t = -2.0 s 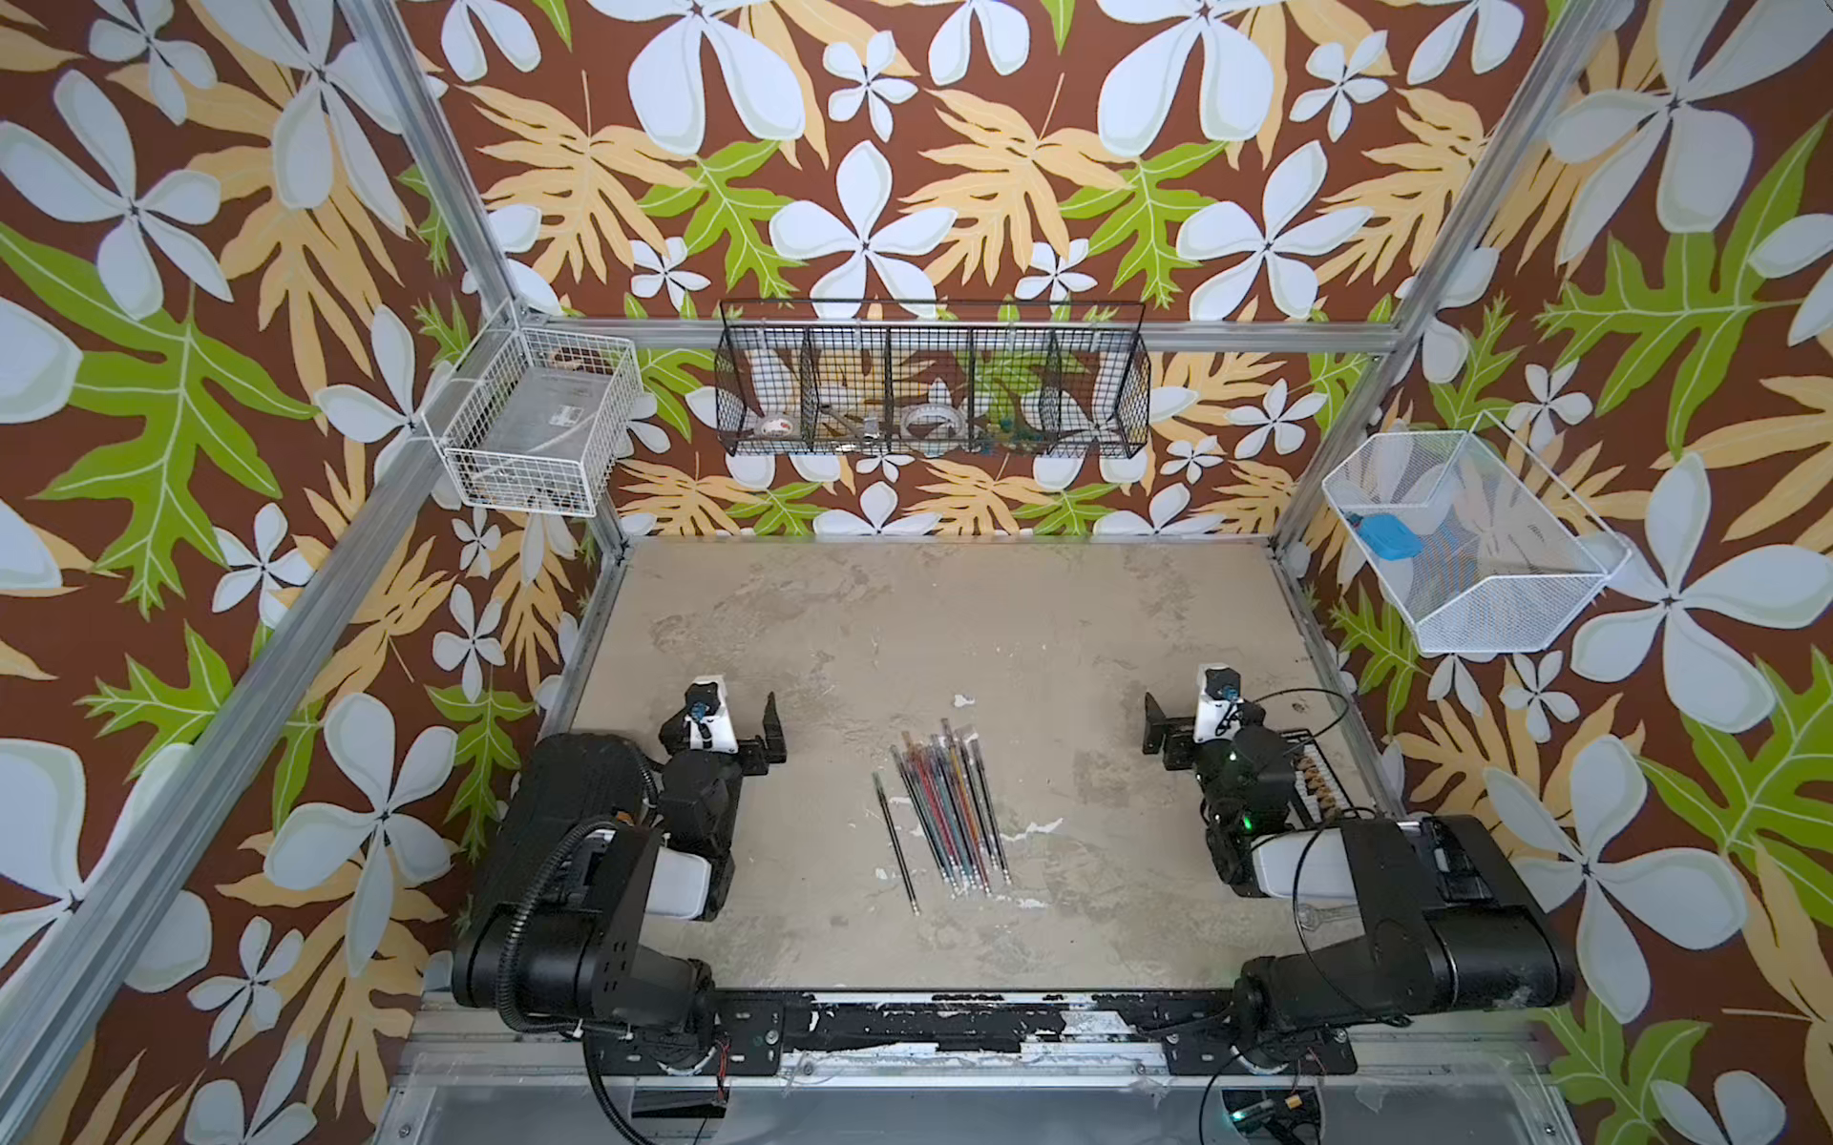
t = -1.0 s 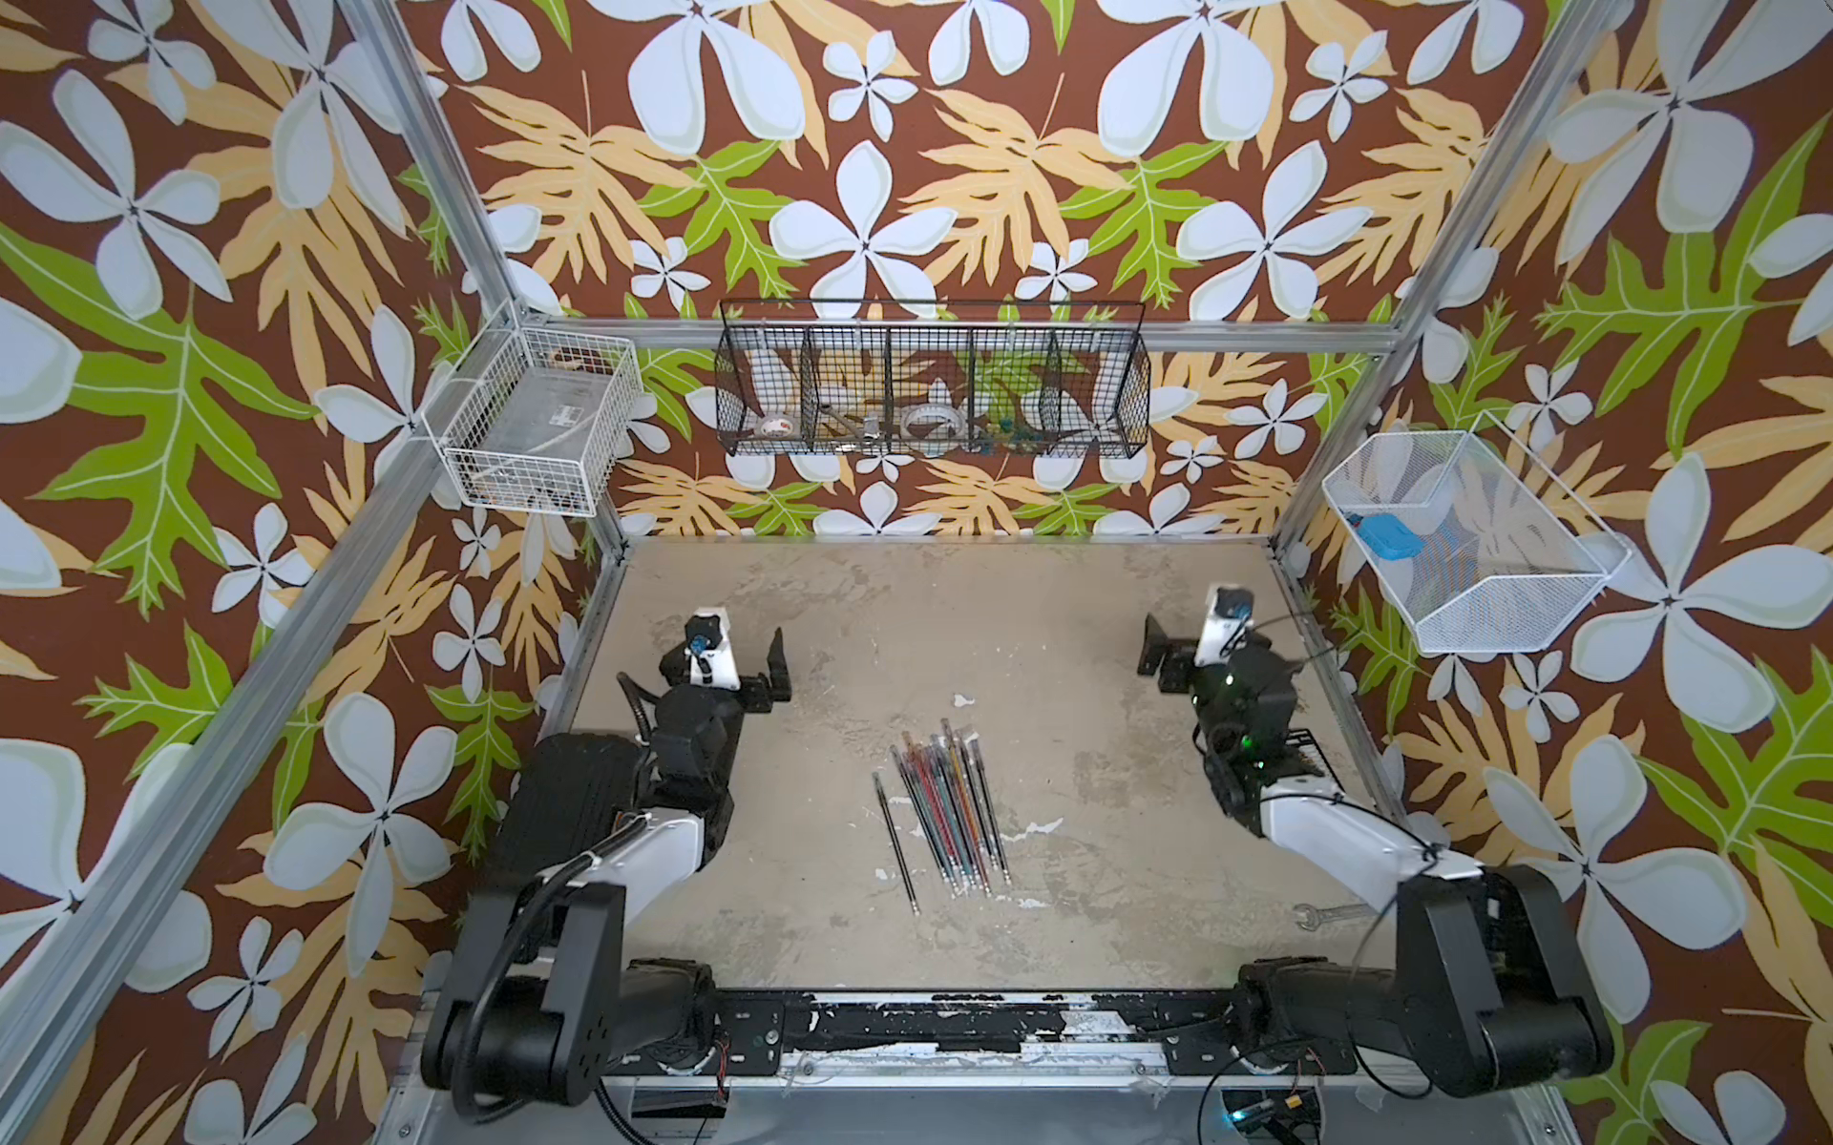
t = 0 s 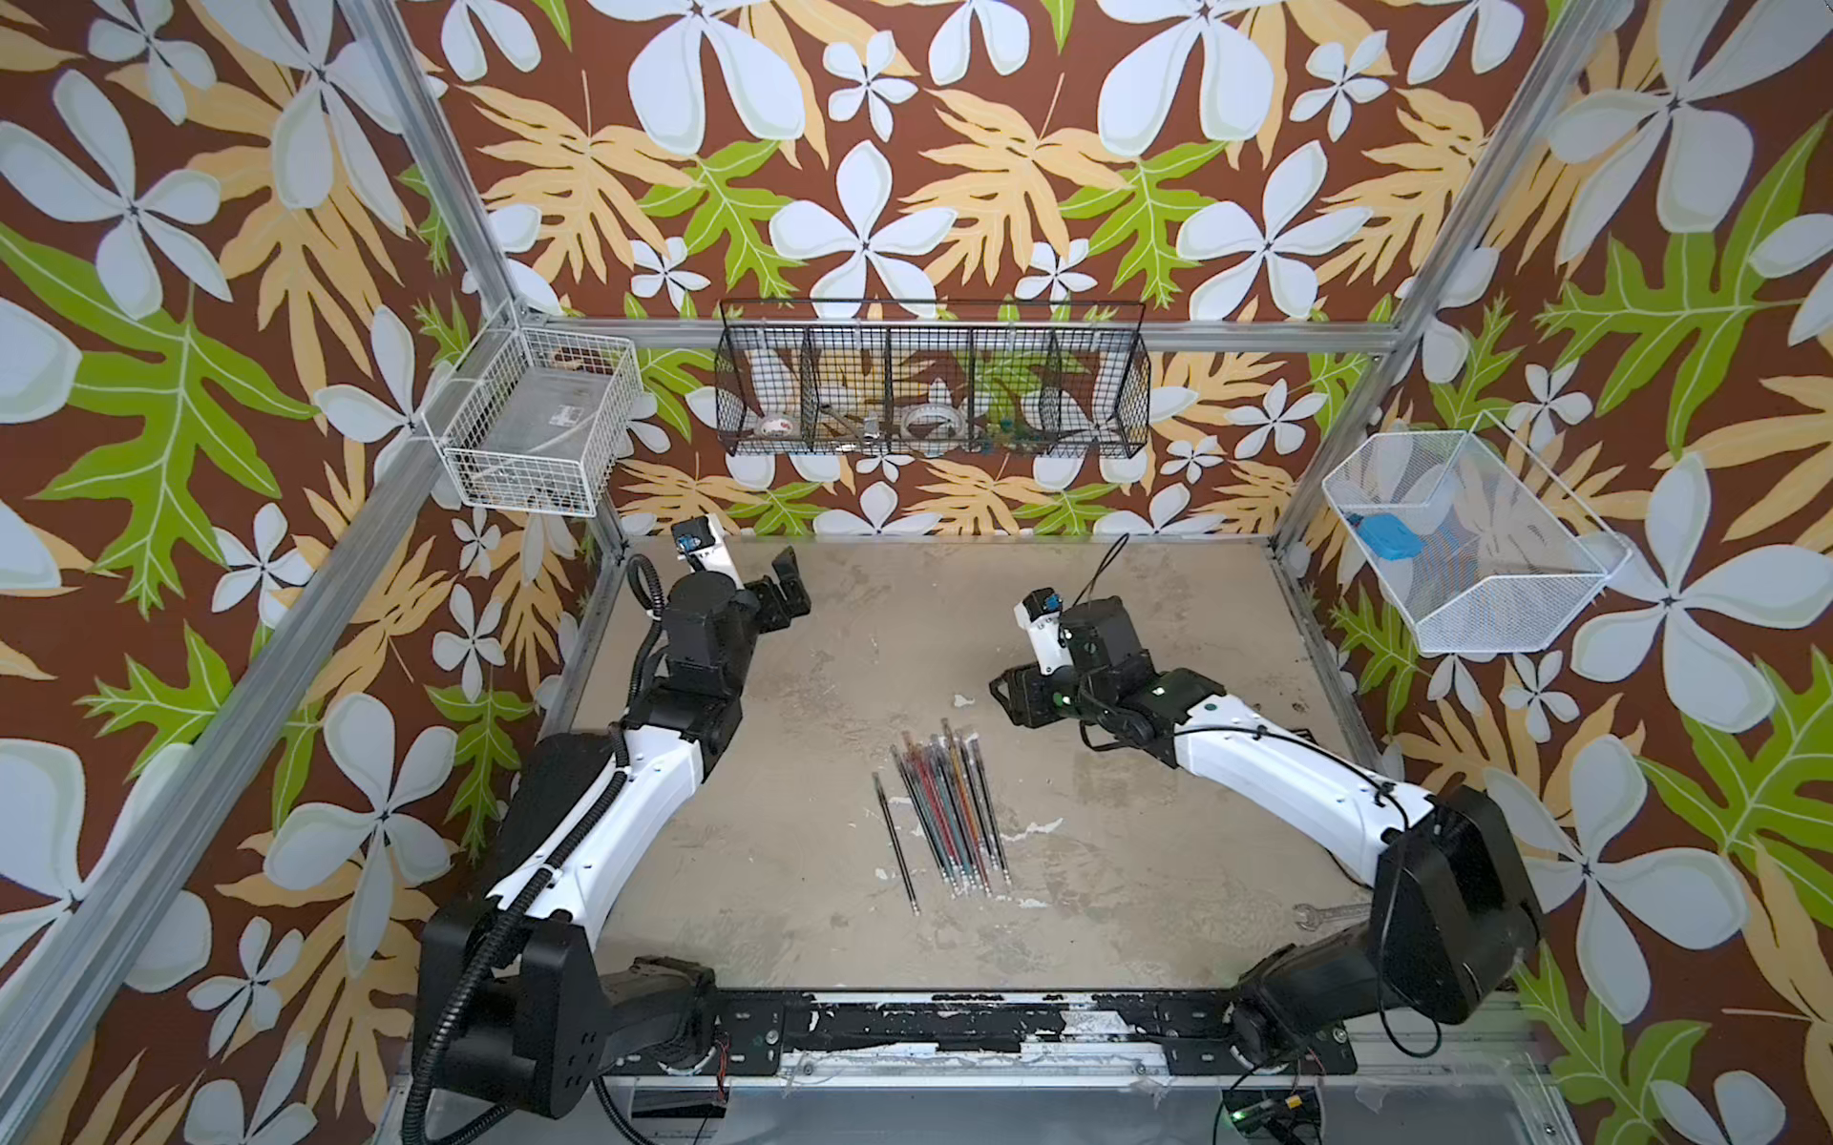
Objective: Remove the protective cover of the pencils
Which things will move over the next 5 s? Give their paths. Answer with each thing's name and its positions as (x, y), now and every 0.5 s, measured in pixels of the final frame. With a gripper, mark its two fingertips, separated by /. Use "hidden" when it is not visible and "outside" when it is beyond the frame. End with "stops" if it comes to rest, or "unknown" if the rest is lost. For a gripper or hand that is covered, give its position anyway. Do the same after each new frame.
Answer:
dark silver pencil: (991, 810) (991, 810) (991, 810) (991, 810) (991, 810) (991, 810) (1035, 805) (1079, 801) (1104, 787) (1115, 760) (1100, 714)
clear pencil cap: (974, 741) (974, 741) (974, 741) hidden hidden hidden hidden hidden hidden (1128, 673) (1117, 640)
robot's left gripper: (715, 571)/(787, 552) (737, 570)/(804, 551) (754, 594)/(817, 573) (752, 589)/(812, 572) (768, 585)/(826, 570) (775, 586)/(829, 572) (778, 585)/(825, 574) (865, 614)/(913, 615) (934, 625)/(981, 646) (990, 634)/(1022, 655) (1006, 644)/(1036, 666)
robot's right gripper: (992, 689)/(1024, 680) (973, 733)/(1002, 722) (971, 731)/(999, 720) (963, 728)/(979, 721) (968, 747)/(988, 740) (975, 752)/(990, 747) (991, 747)/(995, 746) (1055, 707)/(1058, 706) (1101, 690)/(1104, 689) (1124, 672)/(1127, 672) (1107, 614)/(1109, 615)

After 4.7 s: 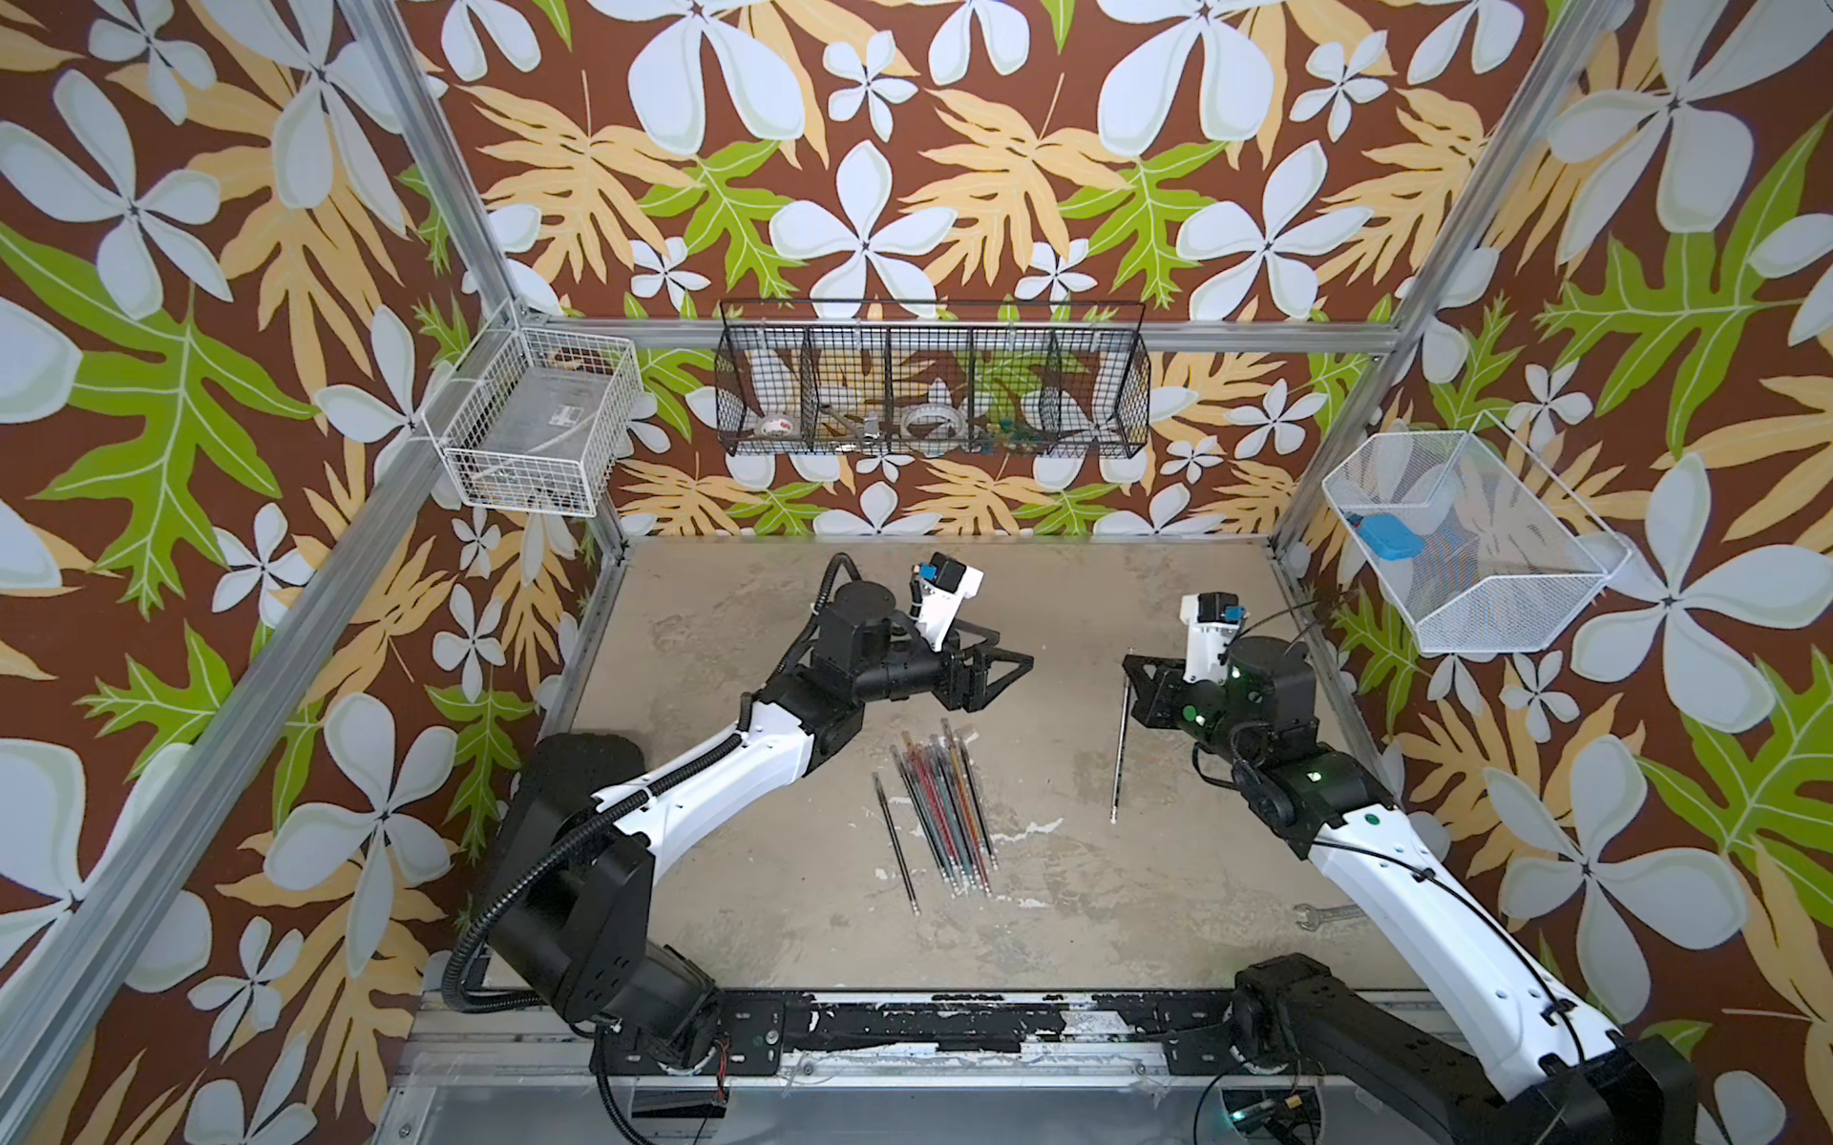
dark silver pencil: (1120, 747) (1086, 692) (1077, 676) (1074, 668) (1071, 661) (1063, 643) (1072, 661) (1083, 680) stops
clear pencil cap: (1128, 673) (1109, 618) (1105, 603) (1105, 598) (1105, 593) (1096, 592) (1107, 615) (1124, 636) stops
robot's left gripper: (998, 637)/(1029, 660) (1024, 655)/(1052, 678) (1045, 678)/(1072, 704) (1056, 688)/(1079, 710) (1066, 697)/(1069, 699) (1034, 687)/(1037, 689) (1045, 707)/(1048, 709) (1061, 725)/(1064, 728) stops
robot's right gripper: (1125, 660)/(1128, 660) (1105, 601)/(1106, 602) (1106, 593)/(1108, 594) (1103, 590)/(1104, 591) (1107, 588)/(1109, 589) (1108, 626)/(1135, 629) (1111, 655)/(1134, 660) (1107, 651)/(1132, 659) (1104, 654)/(1125, 663) (1114, 644)/(1130, 651) (1117, 642)/(1125, 646)

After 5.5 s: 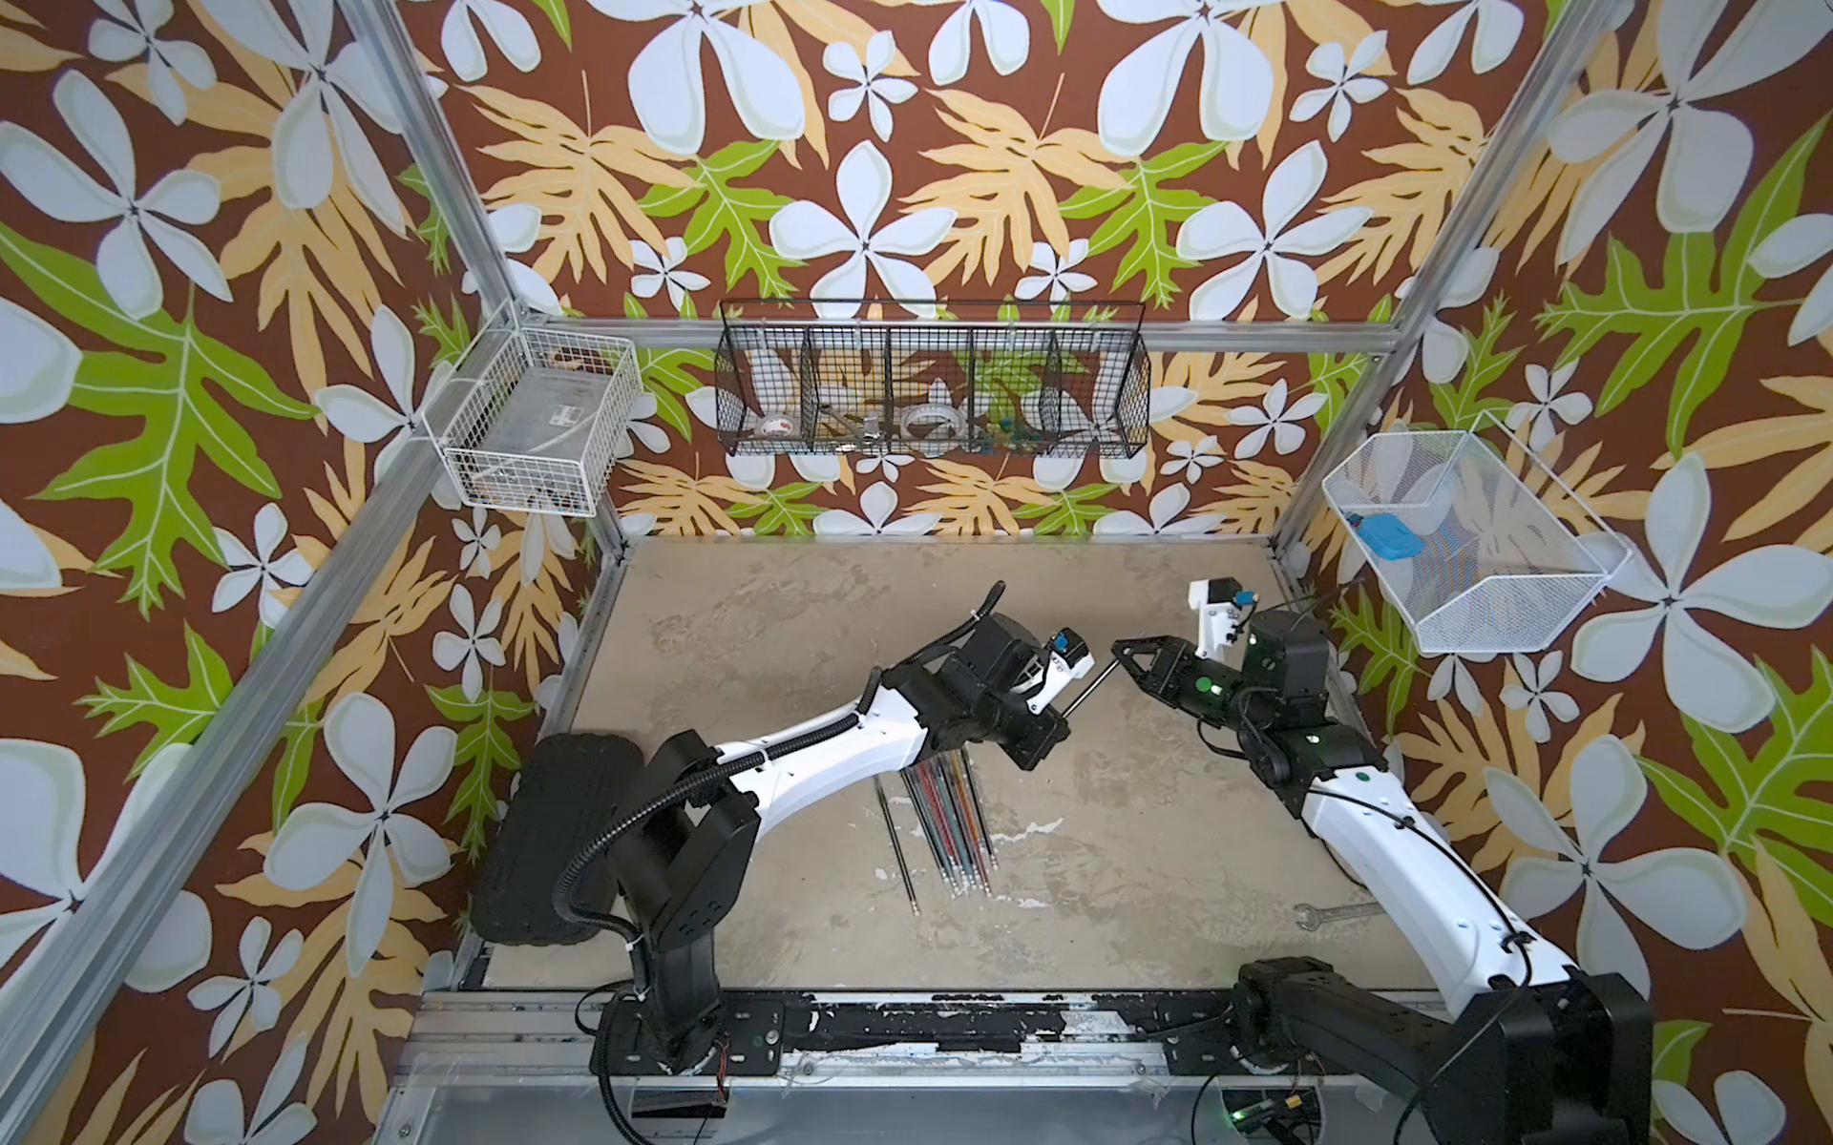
dark silver pencil: (1086, 690) (1086, 690) (1097, 687) (1099, 684) (1095, 679) (1090, 673) (1090, 678) (1088, 678) (1085, 676) (1070, 664) (1033, 643)
clear pencil cap: (1128, 650) (1128, 650) (1143, 650) (1148, 646) (1143, 639) (1135, 626) (1138, 625) (1132, 628) (1140, 618) (1161, 601) hidden
robot's left gripper: (1064, 731)/(1067, 734) (1066, 727)/(1069, 730) (1073, 720)/(1076, 723) (1076, 713)/(1079, 716) (1076, 710)/(1080, 713) (1058, 710)/(1077, 727) (1059, 717)/(1071, 727) (1062, 720)/(1069, 726) (1064, 721)/(1068, 724) (1054, 712)/(1057, 715) (1001, 674)/(1005, 676)
robot's right gripper: (1114, 646)/(1121, 650) (1122, 642)/(1124, 643) (1140, 643)/(1142, 645) (1148, 642)/(1150, 645) (1140, 629)/(1141, 632) (1130, 619)/(1132, 621) (1130, 623)/(1132, 624) (1121, 627)/(1124, 628) (1120, 620)/(1122, 622) (1164, 587)/(1165, 589) (1129, 684)/(1132, 686)

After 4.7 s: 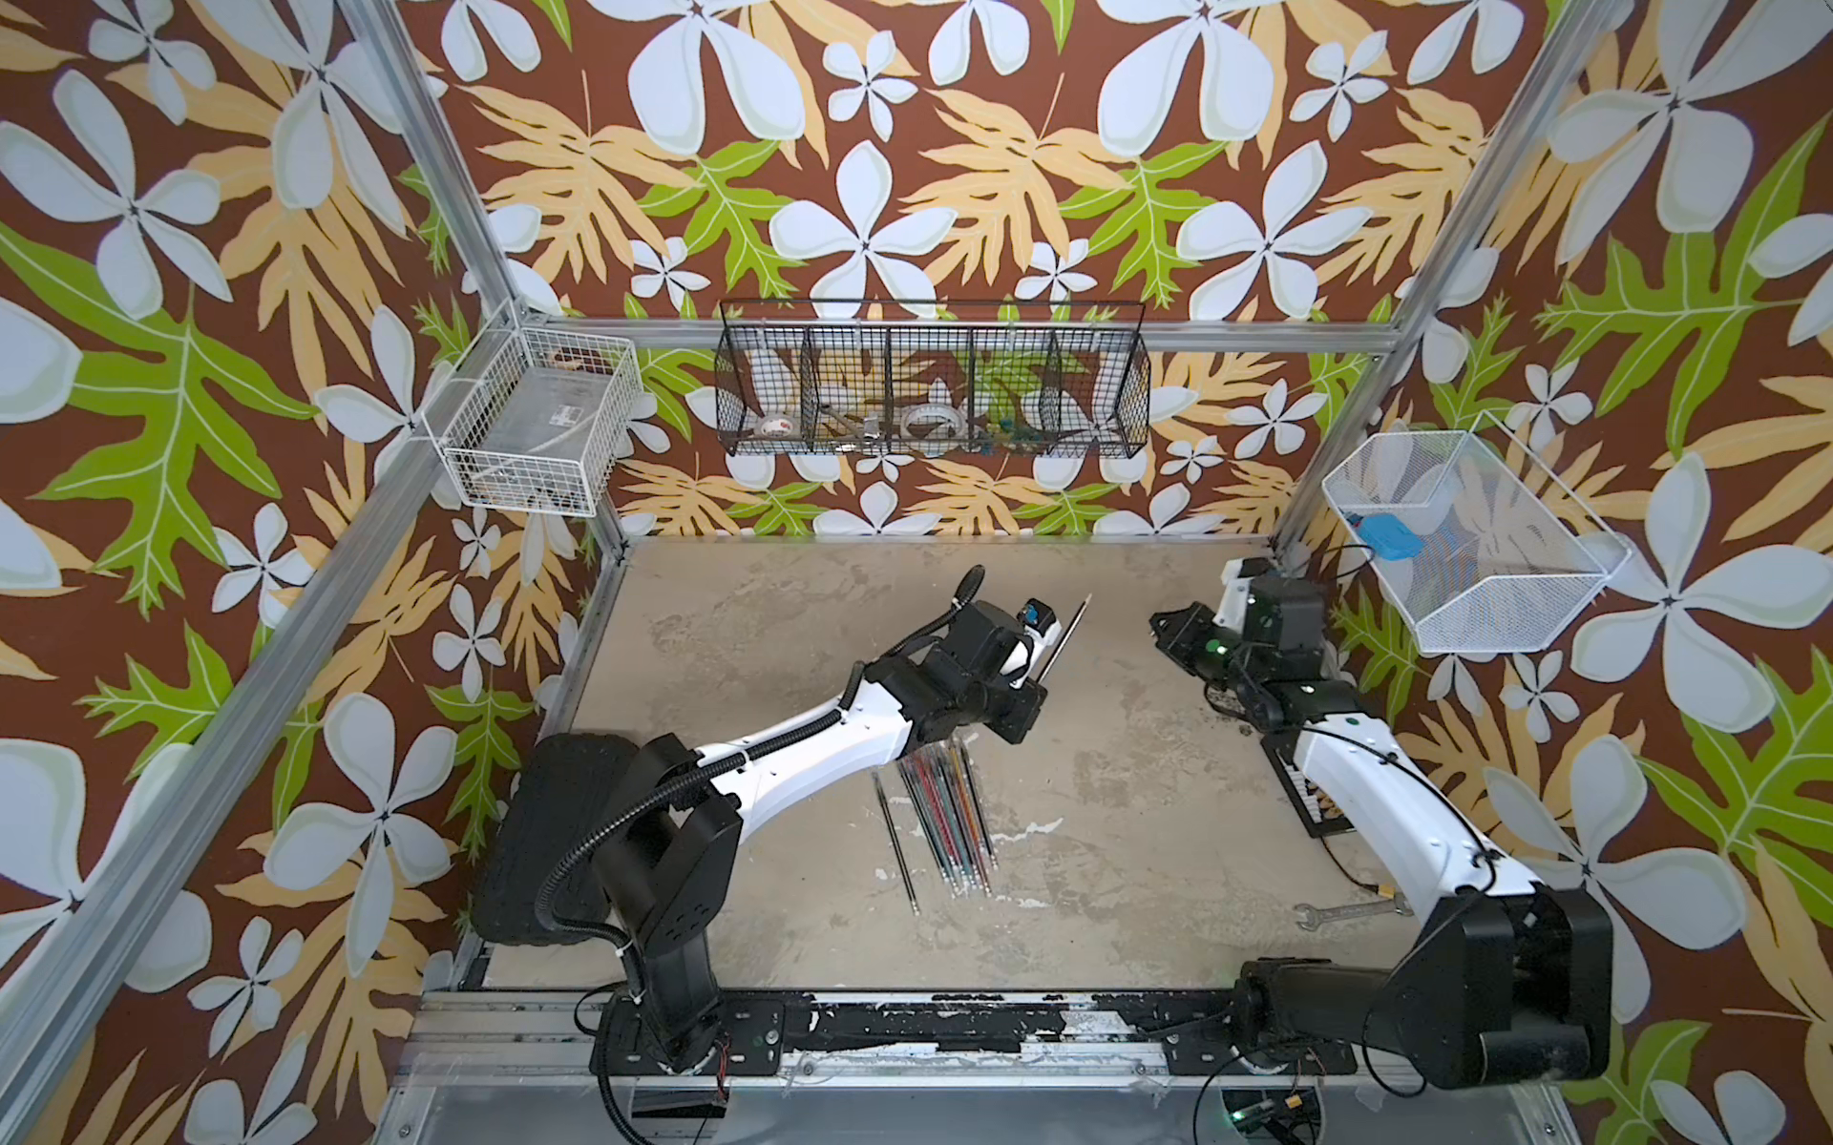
dark silver pencil: (1054, 650) (1015, 637) (994, 630) (994, 632) (994, 632) (1002, 622) (996, 640) stops
clear pencil cap: (1157, 615) hidden hidden hidden hidden (1123, 701) (1123, 701) (1123, 701) hidden hidden hidden
robot's left gripper: (1031, 693)/(1035, 696) (984, 680)/(988, 682) (983, 678)/(987, 680) (984, 679)/(988, 680) (982, 681)/(986, 682) (978, 682)/(982, 683) (988, 678)/(992, 680) (973, 680)/(988, 684) (964, 637)/(984, 643) (914, 588)/(934, 591) (896, 576)/(917, 575)
robot's right gripper: (1151, 622)/(1154, 624) (1131, 704)/(1135, 706) (1127, 706)/(1133, 708) (1118, 703)/(1136, 709) (1109, 696)/(1137, 704) (1124, 706)/(1156, 714) (1128, 729)/(1158, 734) (1125, 738)/(1154, 742) (1083, 747)/(1107, 747) (979, 741)/(994, 737) (959, 741)/(978, 736)

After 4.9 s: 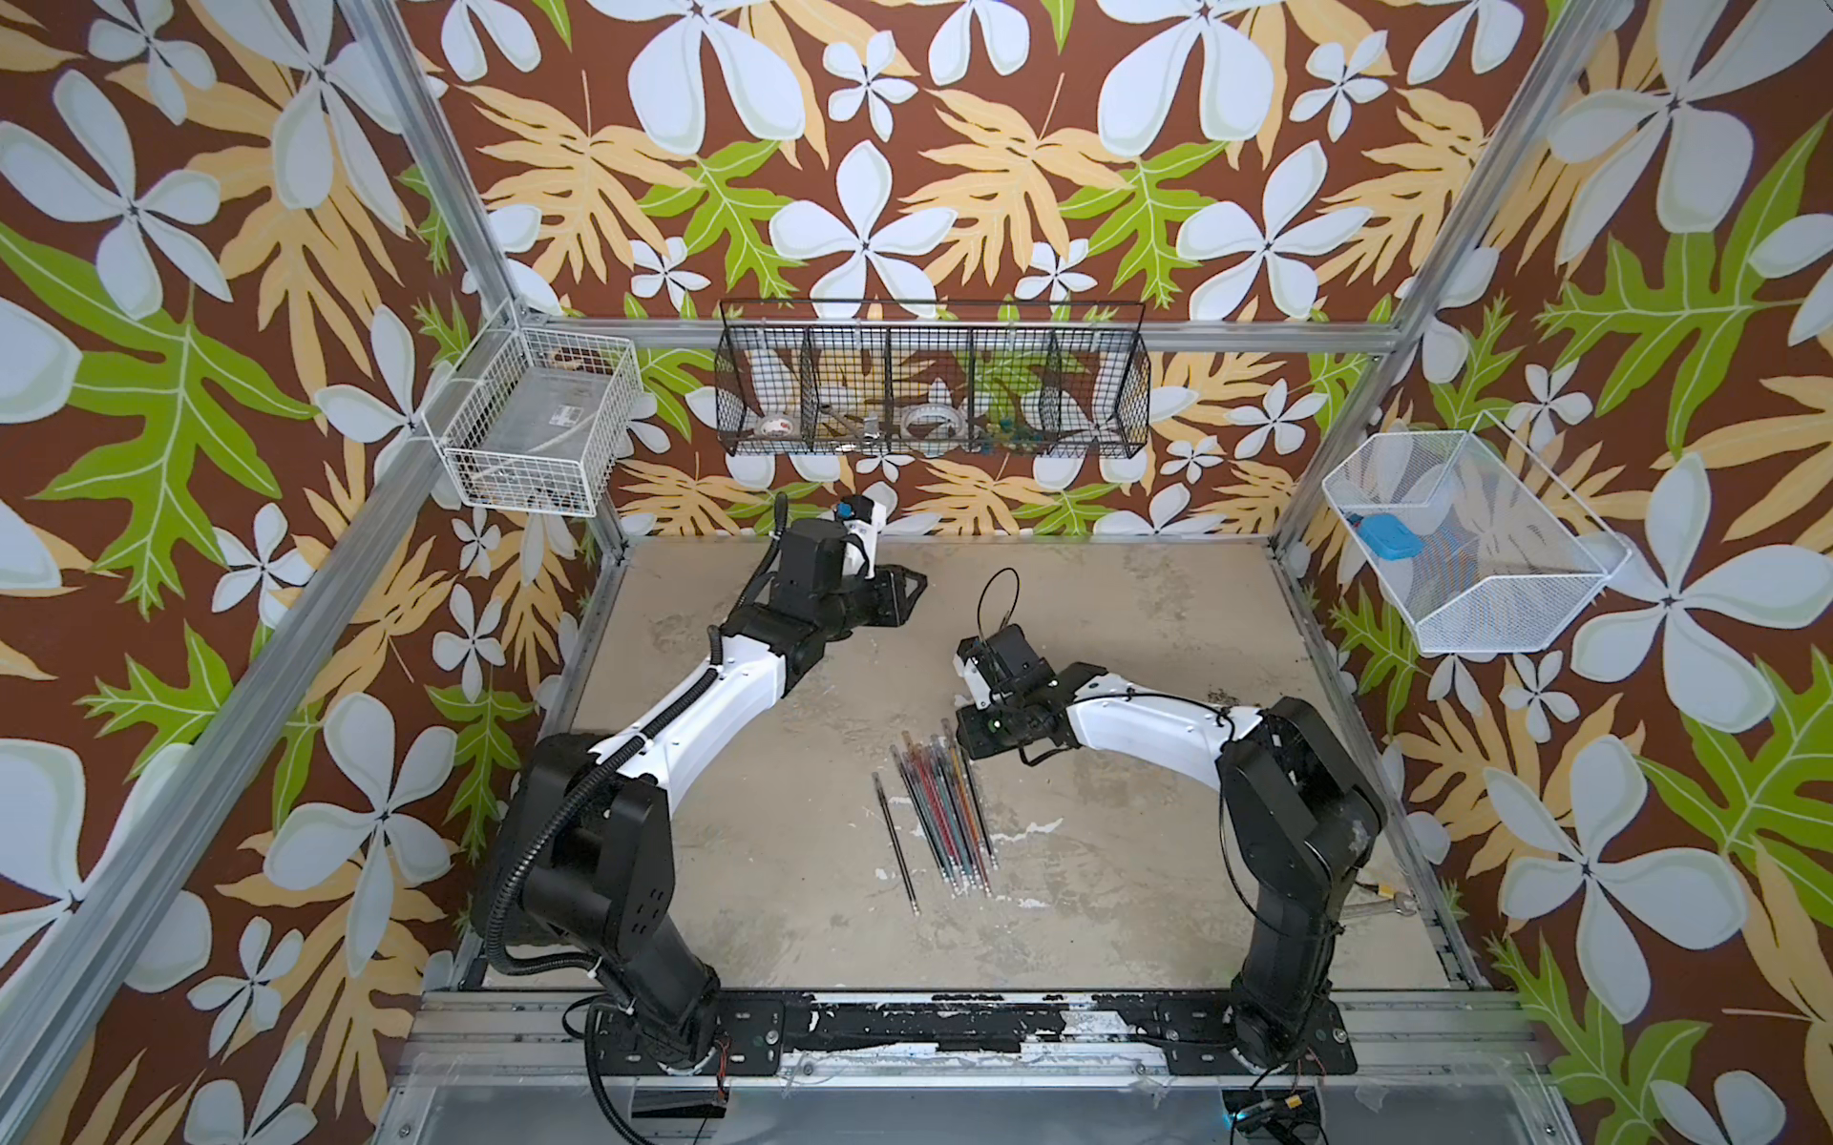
dark capped pencil: (977, 799) (977, 799) (977, 799) (977, 799) (977, 799) (977, 799) (983, 799) (993, 799) (1016, 799) (1051, 796) (1076, 793)
robot's left gripper: (904, 580)/(922, 579) (862, 510)/(892, 485) (820, 532)/(853, 485) (823, 530)/(857, 483) (825, 523)/(860, 478) (792, 553)/(845, 519) (808, 574)/(864, 558) (813, 574)/(866, 559) (831, 577)/(881, 564) (873, 597)/(920, 596) (900, 614)/(939, 616)
robot's right gripper: (959, 739)/(978, 734) (968, 744)/(987, 738) (969, 747)/(988, 742) (972, 753)/(991, 748) (968, 749)/(987, 744) (959, 733)/(979, 728) (959, 738)/(978, 732) (974, 742)/(990, 738) (1012, 744)/(1017, 743) (1049, 734)/(1051, 734) (1064, 737)/(1083, 739)

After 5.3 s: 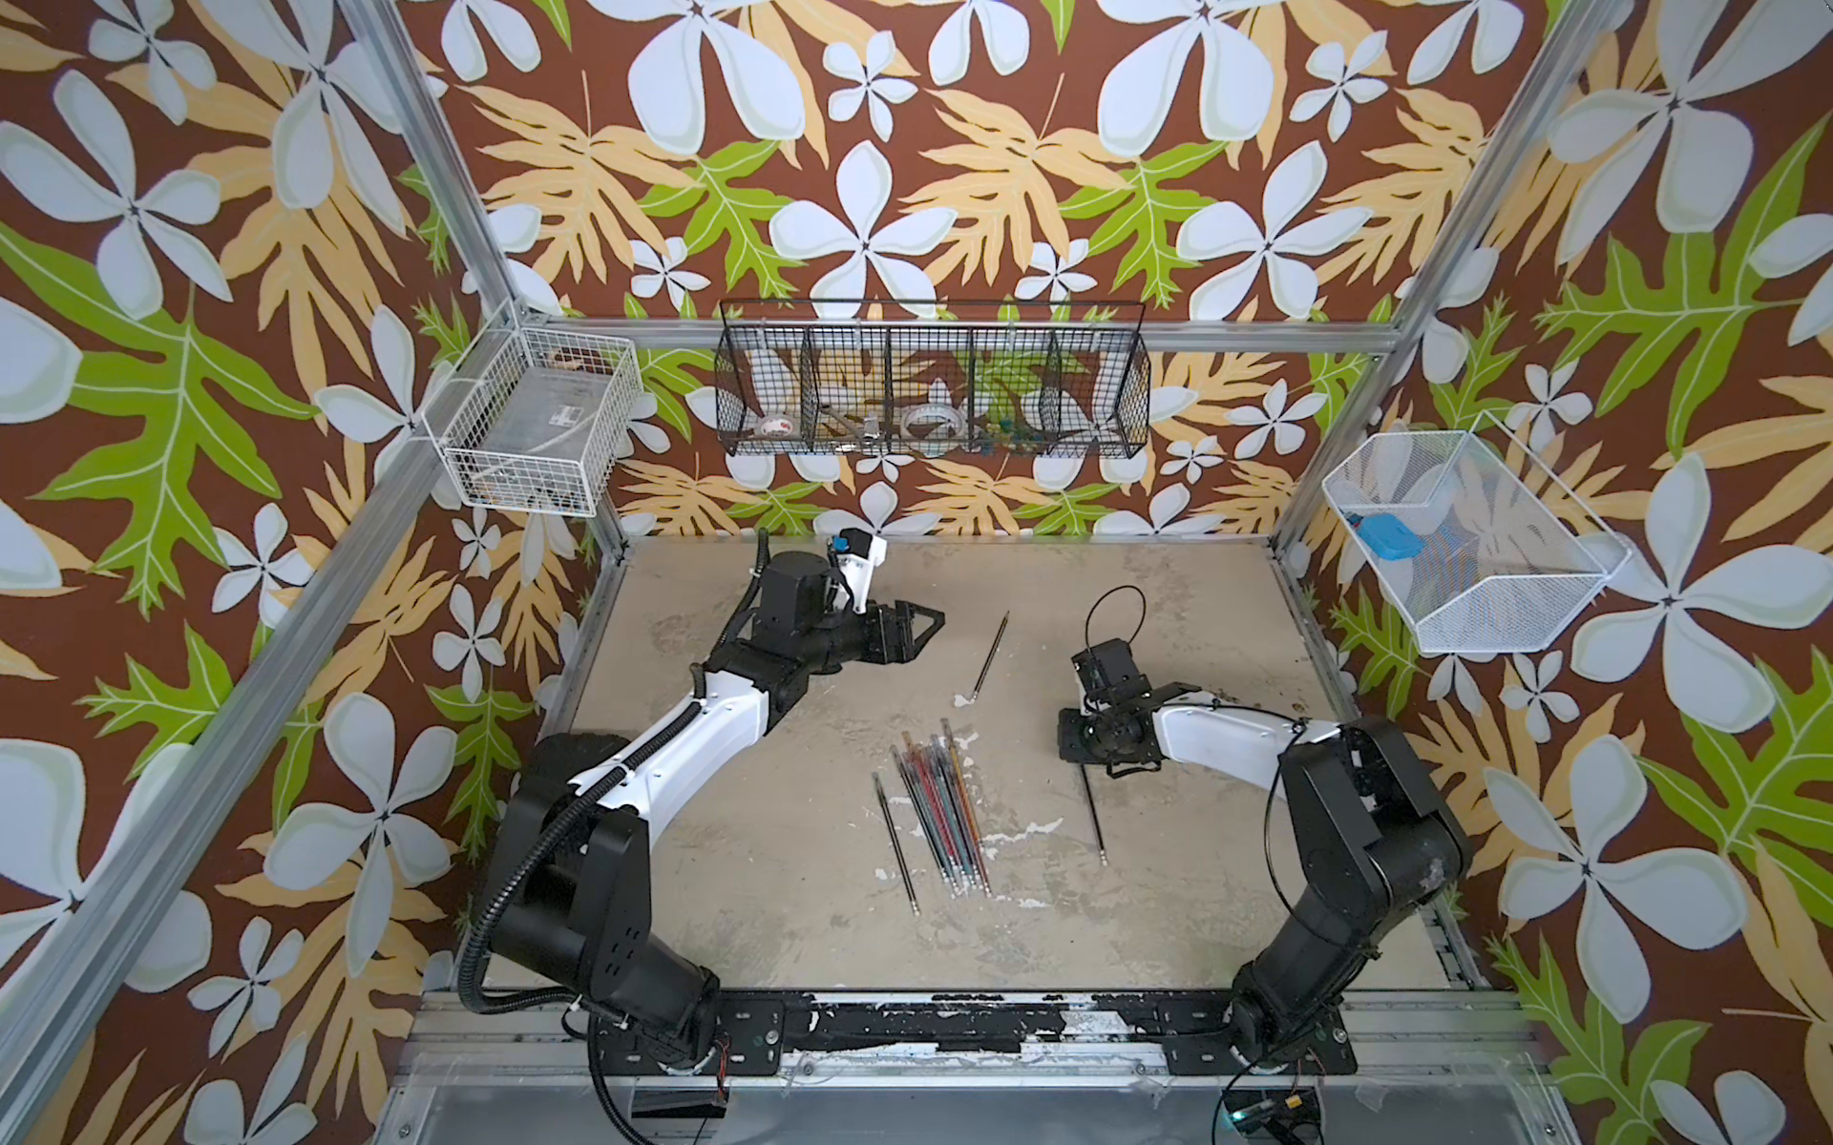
dark capped pencil: (1088, 793) (1087, 777) (1089, 761) (1096, 744) (1095, 730) (1099, 713) (1086, 702) (1074, 680) (1060, 671) (1068, 706) (1088, 713)
robot's left gripper: (902, 615)/(940, 617) (902, 615)/(941, 617) (981, 659)/(1010, 668) (1043, 700)/(1062, 716) (1066, 727)/(1083, 741) (1062, 722)/(1078, 734) (1061, 721)/(1079, 735) (1069, 727)/(1070, 727) (1041, 711)/(1044, 713) (1056, 744)/(1059, 746) (1064, 761)/(1067, 764)
robot's right gripper: (1067, 744)/(1081, 745) (1079, 737)/(1082, 738) (1081, 694)/(1083, 694) (1105, 672)/(1108, 672) (1112, 660)/(1114, 661) (1128, 640)/(1130, 640) (1113, 635)/(1115, 636) (1109, 625)/(1111, 626) (1143, 654)/(1161, 660) (1130, 696)/(1144, 700) (1127, 681)/(1138, 686)

